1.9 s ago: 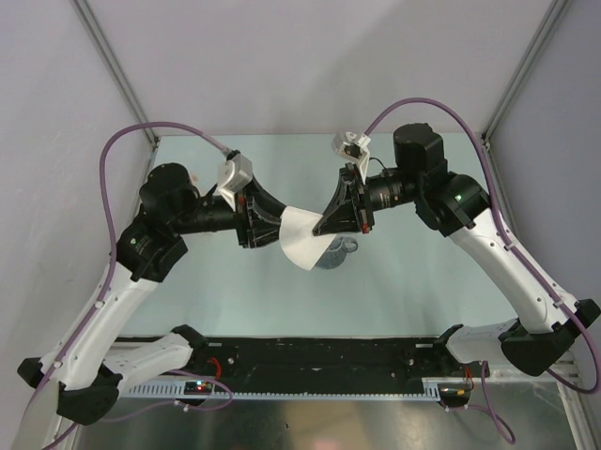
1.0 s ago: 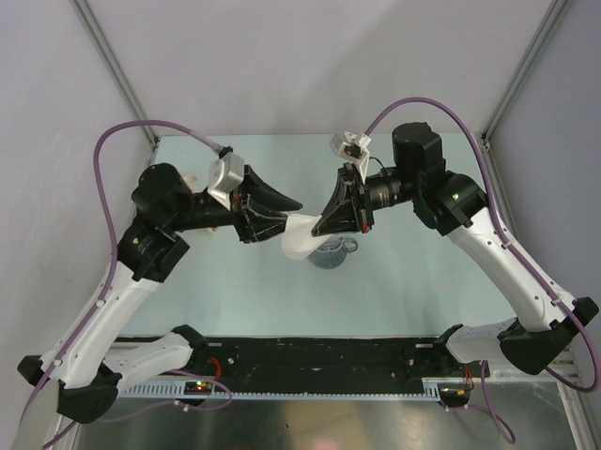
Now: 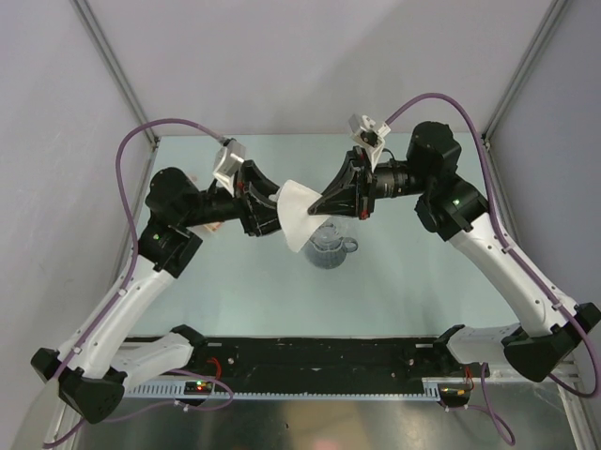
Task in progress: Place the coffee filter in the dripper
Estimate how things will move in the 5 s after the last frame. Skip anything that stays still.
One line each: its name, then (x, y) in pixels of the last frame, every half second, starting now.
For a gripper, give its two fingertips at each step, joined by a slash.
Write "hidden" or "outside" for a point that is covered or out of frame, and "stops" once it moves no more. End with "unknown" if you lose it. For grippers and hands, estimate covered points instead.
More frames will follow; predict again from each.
white paper coffee filter: (300, 213) (298, 205) (301, 216) (304, 227) (308, 236) (306, 221) (299, 197) (292, 183) (287, 186) (285, 188) (289, 185)
robot's left gripper: (304, 202)/(305, 214) (304, 210)/(304, 210) (305, 227)/(305, 227) (311, 242)/(311, 242) (313, 242)/(313, 242) (308, 218)/(310, 230) (291, 184)/(297, 188) (294, 188)/(296, 186) stops
robot's right gripper: (309, 208)/(309, 208) (311, 207)/(309, 198) (323, 222)/(319, 203) (320, 232)/(317, 213) (323, 245)/(317, 219) (313, 218)/(313, 218) (307, 187)/(307, 187) (302, 169)/(302, 169) (302, 178)/(302, 178) (318, 191)/(319, 180) (316, 190)/(316, 190)

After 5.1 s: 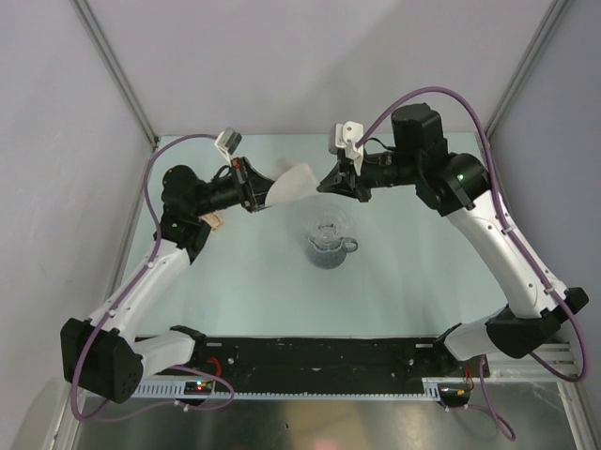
white paper coffee filter: (290, 184) (291, 183) (290, 183) (289, 183) (283, 158) (296, 160) (297, 163) (299, 164) (301, 164) (303, 164) (306, 162)
robot's left gripper: (296, 192)/(296, 192) (297, 192)/(297, 191) (305, 191)/(305, 190) (305, 188)/(305, 188) (294, 156)/(294, 156) (290, 152)/(290, 152) (289, 154)/(289, 154) (293, 155)/(293, 155) (294, 153)/(294, 153) (295, 153)/(295, 153) (300, 155)/(300, 155)
robot's right gripper: (318, 187)/(318, 187) (319, 190)/(319, 190) (317, 188)/(317, 188) (315, 192)/(315, 187) (338, 168)/(354, 143) (321, 159)/(349, 133) (307, 158)/(338, 139) (303, 159)/(328, 147) (304, 160)/(316, 155) (304, 161)/(307, 160) (306, 159)/(306, 159)

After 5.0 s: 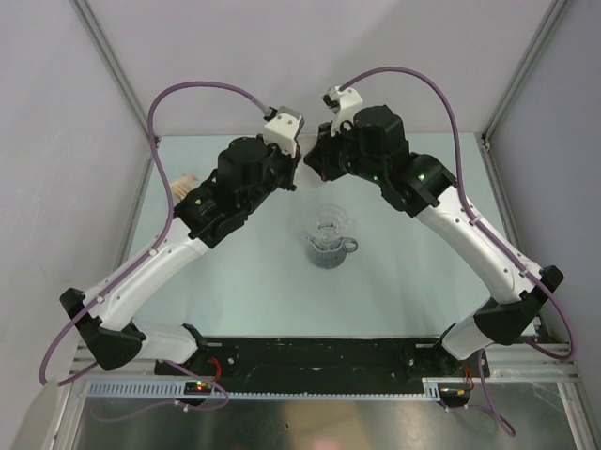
white paper coffee filter: (306, 162) (308, 162) (315, 165) (329, 174) (339, 186) (331, 220) (327, 236) (327, 238) (327, 237) (329, 238) (325, 193)
robot's left gripper: (301, 155)/(301, 155) (299, 155)/(303, 156) (301, 155)/(301, 155) (292, 155)/(312, 166) (262, 170)/(277, 203) (291, 216)/(296, 252) (302, 216)/(306, 252) (308, 230)/(310, 249) (310, 226)/(312, 258) (309, 234)/(310, 248) (310, 240)/(311, 241)
robot's right gripper: (306, 159)/(306, 159) (311, 156)/(311, 156) (315, 154)/(315, 154) (323, 158)/(323, 158) (328, 179)/(328, 179) (319, 217)/(319, 217) (314, 235)/(314, 235) (313, 237)/(313, 237) (314, 237)/(314, 237) (314, 238)/(314, 238) (320, 227)/(317, 216)

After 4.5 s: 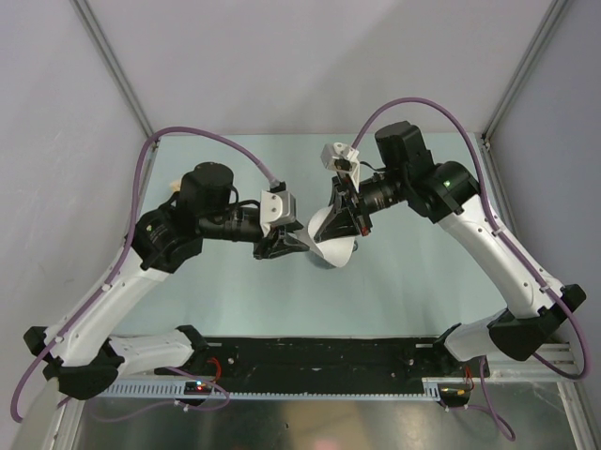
white paper coffee filter: (329, 238) (325, 194) (321, 150) (318, 113) (318, 112) (323, 110) (314, 121) (313, 128) (314, 123) stops
robot's left gripper: (309, 234)/(310, 248) (310, 240)/(310, 241) (305, 194)/(305, 194) (315, 145)/(315, 145) (317, 146)/(317, 146) (312, 137)/(316, 148) (308, 132)/(313, 148) (306, 136)/(307, 140) (305, 133)/(305, 133) (304, 128)/(306, 137) (307, 141)/(307, 142)
robot's right gripper: (314, 238)/(314, 238) (320, 227)/(317, 216) (350, 196)/(355, 167) (331, 167)/(344, 138) (318, 134)/(324, 125) (329, 122)/(329, 122) (321, 132)/(321, 132) (321, 140)/(321, 140) (314, 156)/(316, 142) (307, 151)/(307, 151) (309, 154)/(309, 154)

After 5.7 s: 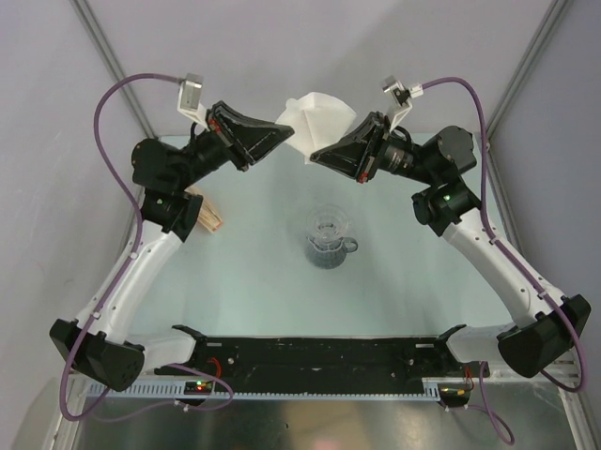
white paper coffee filter: (316, 123) (312, 128) (311, 132) (314, 134) (313, 137) (316, 153) (316, 186) (316, 219) (317, 217) (316, 207) (313, 186)
robot's left gripper: (291, 127)/(291, 127) (312, 138)/(312, 142) (313, 140)/(313, 140) (314, 143)/(314, 143) (314, 143)/(315, 146) (286, 145)/(295, 167) (270, 171)/(282, 197) (288, 187)/(298, 211) (299, 200)/(305, 214) (309, 206)/(309, 206) (303, 189)/(303, 189)
robot's right gripper: (312, 154)/(312, 154) (307, 163)/(307, 163) (321, 152)/(322, 144) (328, 138)/(328, 137) (334, 128)/(334, 128) (339, 146)/(339, 146) (341, 190)/(341, 190) (334, 209)/(334, 209) (331, 210)/(331, 210) (339, 192)/(342, 176) (332, 211)/(345, 176)

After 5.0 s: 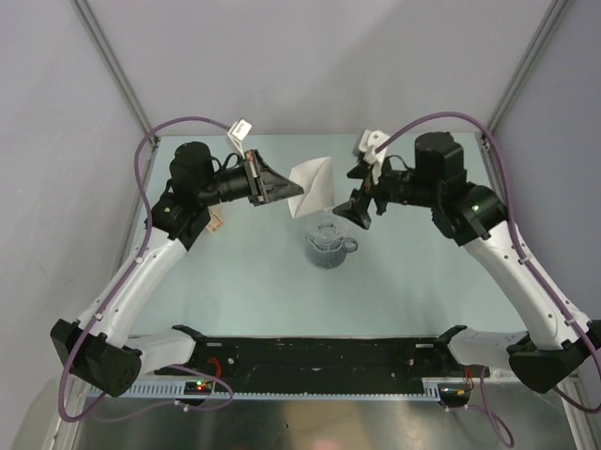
white paper coffee filter: (313, 186) (313, 181) (313, 177) (314, 176) (315, 178) (316, 181) (317, 182) (316, 187) (315, 194) (317, 198) (321, 201)
robot's left gripper: (303, 189)/(303, 189) (304, 183)/(304, 183) (305, 181)/(305, 181) (305, 181)/(305, 181) (307, 183)/(307, 183) (308, 185)/(308, 185) (296, 179)/(303, 185) (274, 158)/(287, 194) (305, 178)/(315, 215) (312, 199)/(313, 202) (311, 206)/(311, 206)
robot's right gripper: (334, 209)/(348, 175) (325, 212)/(337, 176) (317, 200)/(324, 179) (319, 198)/(323, 180) (317, 204)/(323, 179) (317, 203)/(321, 184) (319, 196)/(321, 190) (320, 200)/(321, 194) (315, 208)/(316, 202) (316, 213)/(317, 207) (331, 228)/(332, 211)

